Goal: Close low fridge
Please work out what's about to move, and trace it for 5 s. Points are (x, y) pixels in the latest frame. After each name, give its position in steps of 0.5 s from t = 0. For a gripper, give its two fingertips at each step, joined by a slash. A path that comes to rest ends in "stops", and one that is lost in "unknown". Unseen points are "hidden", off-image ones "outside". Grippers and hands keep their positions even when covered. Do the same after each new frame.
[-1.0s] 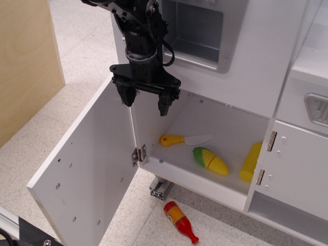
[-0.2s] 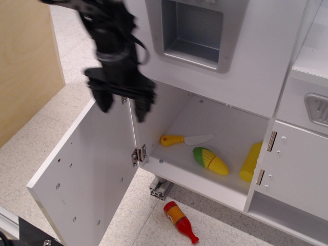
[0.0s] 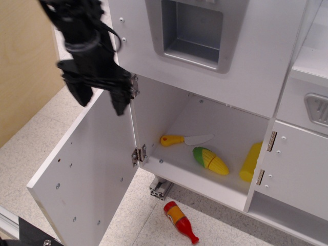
white fridge door with gray handle: (88, 171) (88, 171) (88, 171) (114, 174) (140, 177) (153, 173) (155, 172) (155, 172) (157, 171) (178, 161) (186, 155)
black robot gripper: (84, 106)/(120, 115) (52, 119)/(89, 129) (56, 137)/(94, 146) (86, 141)/(125, 148) (116, 145)/(156, 150) (115, 125)/(156, 127) (86, 138)/(125, 144) (78, 164)/(114, 173) (107, 173)/(142, 182) (135, 164)/(170, 170) (141, 162)/(175, 167)

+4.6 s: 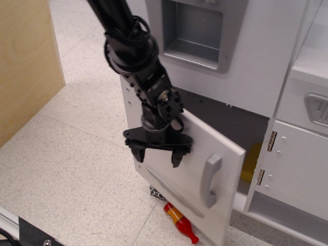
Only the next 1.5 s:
white fridge door with gray handle: (182, 159) (186, 154) (191, 149) (194, 145)

